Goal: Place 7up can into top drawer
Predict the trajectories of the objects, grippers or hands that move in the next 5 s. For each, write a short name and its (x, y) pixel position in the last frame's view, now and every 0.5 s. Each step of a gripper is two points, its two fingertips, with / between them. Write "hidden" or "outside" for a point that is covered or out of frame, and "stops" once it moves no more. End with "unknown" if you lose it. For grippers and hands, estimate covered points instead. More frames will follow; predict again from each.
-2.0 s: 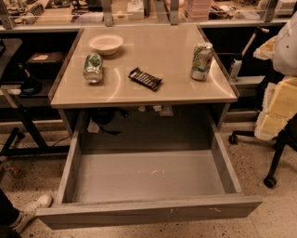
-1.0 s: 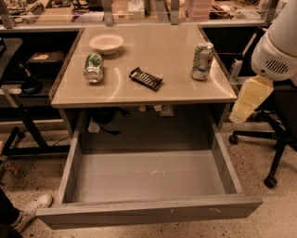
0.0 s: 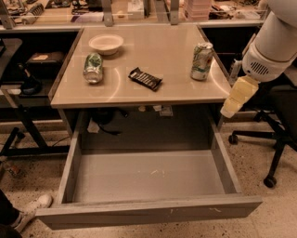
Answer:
robot gripper: (225, 115)/(234, 82) (210, 102)/(222, 75) (194, 90)/(207, 65) (192, 87)/(205, 63) (185, 79)/(197, 57) (181, 69)/(194, 50) (180, 63)/(193, 44) (182, 58)/(193, 43) (187, 56)/(195, 46) (191, 56)/(197, 50) (192, 57)/(198, 51)

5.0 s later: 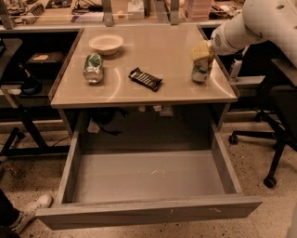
white and green 7up can: (203, 63) (215, 69) (223, 82) (220, 96) (218, 109) (215, 120) (211, 128) (196, 144) (192, 149) (189, 151) (183, 159)
robot gripper: (192, 57)/(198, 51) (202, 63)/(208, 56) (207, 76)/(214, 68) (205, 88)/(211, 80) (202, 101)/(208, 93) (199, 112)/(205, 103) (196, 119)/(202, 111) (183, 134)/(191, 127) (180, 138)/(188, 132) (177, 140)/(187, 135) (173, 147)/(183, 143)

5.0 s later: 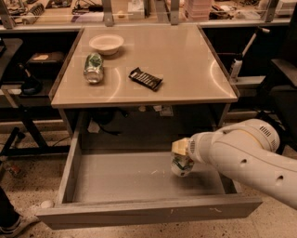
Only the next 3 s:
white and green 7up can: (183, 159) (185, 159) (187, 159) (189, 159) stops
robot gripper: (173, 147)/(183, 143) (175, 147)/(186, 143) (177, 148)/(188, 144) (178, 148)/(190, 144) (179, 148)/(192, 145) stops

